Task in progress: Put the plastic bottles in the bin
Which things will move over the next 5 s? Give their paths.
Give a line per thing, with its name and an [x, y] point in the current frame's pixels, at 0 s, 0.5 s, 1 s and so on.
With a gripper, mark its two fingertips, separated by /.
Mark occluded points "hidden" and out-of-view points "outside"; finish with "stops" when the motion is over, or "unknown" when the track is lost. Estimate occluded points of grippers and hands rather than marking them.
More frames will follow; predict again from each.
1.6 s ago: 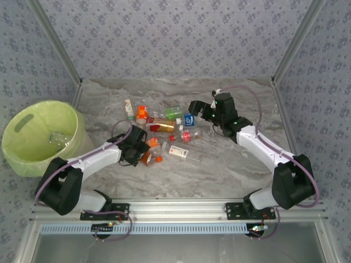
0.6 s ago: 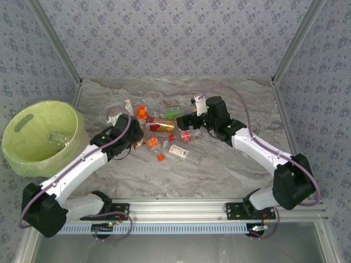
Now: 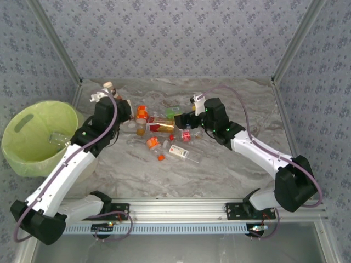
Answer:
brown bottle with cream cap: [117, 102] [80, 102] [43, 103] hidden hidden hidden hidden [44, 149] stops
clear bottle with white label: [182, 153] [182, 153] [182, 153] [182, 153] [182, 153] [182, 153] [182, 153] [182, 153] [181, 153] [180, 150] [178, 140]
robot's left gripper: [111, 107]/[120, 102] [78, 89]/[89, 84] [38, 111]/[49, 103] [27, 134]/[37, 124] [30, 152]/[48, 131] [41, 140]/[59, 119] [58, 123]/[75, 107] [87, 110]/[104, 100] [101, 107]/[118, 99] [106, 107]/[124, 99] [115, 106]/[134, 101]
robot's right gripper: [176, 115]/[193, 108] [178, 110]/[196, 105] [179, 108]/[197, 103] [179, 107]/[198, 102] [179, 107]/[197, 102] [180, 108]/[199, 104] [182, 132]/[199, 126] [184, 154]/[199, 145] [185, 163]/[200, 153] [189, 164]/[199, 156] [183, 151]/[195, 142]

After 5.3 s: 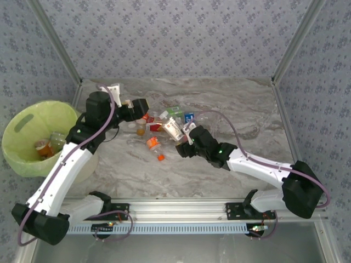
clear bottle with white label: [174, 131] [171, 125] [167, 119] [165, 117] [159, 113] [148, 108] hidden hidden hidden hidden hidden
robot's left gripper: [124, 104]/[143, 100] [145, 109]/[161, 107] [161, 108]/[169, 107] [161, 107]/[168, 106] [152, 104]/[160, 103] [141, 100]/[149, 99] [87, 93]/[98, 91] [30, 112]/[43, 105] [32, 133]/[40, 124] [29, 149]/[44, 126] [39, 139]/[55, 118]
robot's right gripper: [180, 144]/[192, 136] [172, 133]/[185, 126] [165, 130]/[177, 124] [162, 130]/[178, 122] [163, 126]/[181, 118] [160, 122]/[178, 116] [175, 118]/[194, 116] stops

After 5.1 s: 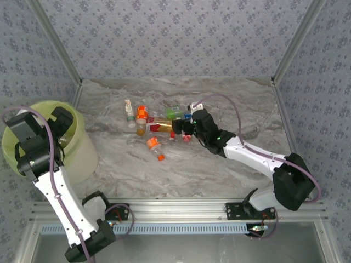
clear cola bottle with red cap: [187, 136] [187, 136] [187, 136] [187, 136] [186, 139] [183, 137] [178, 124] [169, 122] [167, 122] [162, 122] [137, 113]
robot's left gripper: [42, 135]/[58, 114] [72, 110]/[85, 98] [101, 107]/[115, 99] [109, 106]/[123, 99] [112, 105]/[127, 99] [120, 107]/[136, 101] [136, 107]/[152, 101] [151, 105]/[160, 101] [157, 102]/[161, 100] [151, 101]/[156, 100] [120, 93]/[124, 92]
robot's right gripper: [176, 120]/[195, 117] [185, 132]/[200, 123] [193, 142]/[201, 128] [198, 147]/[201, 132] [198, 148]/[200, 138] [193, 149]/[196, 138] [180, 137]/[186, 129] [169, 137]/[174, 129] [168, 136]/[174, 129] [170, 132]/[182, 119] [197, 109]/[216, 104]

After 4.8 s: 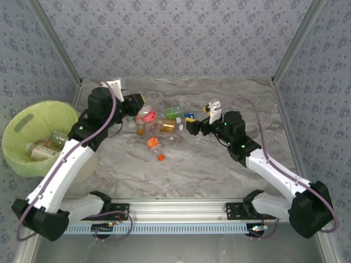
clear cola bottle with red cap: [150, 117] [119, 107] [60, 104] [61, 118] [62, 132] [62, 138] stops
robot's left gripper: [134, 96]/[138, 95] [95, 88]/[101, 86] [33, 91]/[42, 87] [9, 125]/[16, 120] [12, 139]/[32, 122] [38, 123]/[59, 105] [105, 108]/[124, 100] [134, 132]/[152, 124] [142, 144]/[159, 136] [147, 143]/[158, 139] [149, 136]/[159, 133]
robot's right gripper: [187, 118]/[204, 108] [210, 103]/[229, 105] [212, 107]/[230, 111] [209, 106]/[227, 110] [207, 108]/[225, 111] [200, 111]/[218, 113] [196, 114]/[214, 116] [200, 114]/[218, 117] [201, 114]/[219, 118] [202, 114]/[220, 117] [194, 113]/[212, 114]

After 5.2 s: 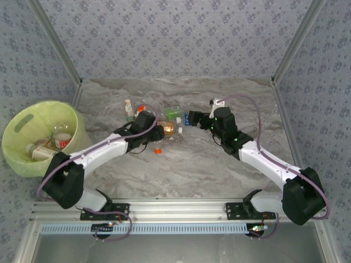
clear bottle with orange label and bright orange cap: [153, 135] [137, 115] [109, 98] [75, 98] hidden [57, 145] [57, 145] [57, 145] hidden hidden hidden
robot's left gripper: [148, 132]/[158, 129] [129, 110]/[140, 108] [99, 91]/[113, 89] [31, 106]/[46, 98] [21, 126]/[32, 116] [18, 142]/[34, 121] [31, 133]/[49, 112] [56, 114]/[73, 99] [67, 114]/[82, 102] [69, 116]/[84, 104] [71, 118]/[85, 105]
robot's right gripper: [192, 111]/[210, 112] [179, 114]/[195, 108] [171, 116]/[187, 107] [167, 114]/[181, 105] [167, 115]/[181, 105] [168, 114]/[184, 105] [176, 108]/[194, 102] [183, 111]/[199, 106] [173, 130]/[181, 117] [169, 137]/[172, 124] [168, 138]/[170, 128]

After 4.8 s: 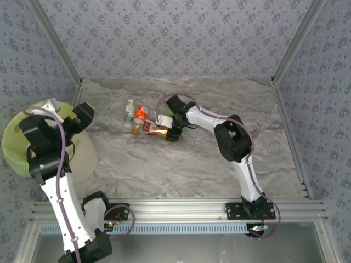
bottle with gold and red label: [160, 130] [162, 126] [162, 118] [159, 113] [152, 112] [148, 113] [111, 102] [58, 104] [30, 118] [31, 152] [31, 151]
robot's left gripper: [70, 117]/[85, 105] [74, 118]/[87, 105] [107, 111]/[120, 102] [132, 108]/[148, 104] [135, 104]/[148, 101] [135, 102]/[145, 99] [94, 95]/[107, 90] [33, 107]/[51, 98] [12, 124]/[28, 112] [11, 137]/[35, 121] [29, 129]/[52, 112]
robot's right gripper: [169, 138]/[170, 128] [171, 137]/[174, 127] [170, 128]/[178, 119] [160, 128]/[167, 119] [149, 128]/[156, 118] [148, 128]/[156, 116] [175, 106]/[193, 99] [192, 105]/[212, 105] [193, 105]/[212, 104] [197, 103]/[216, 103] [196, 107]/[215, 107]

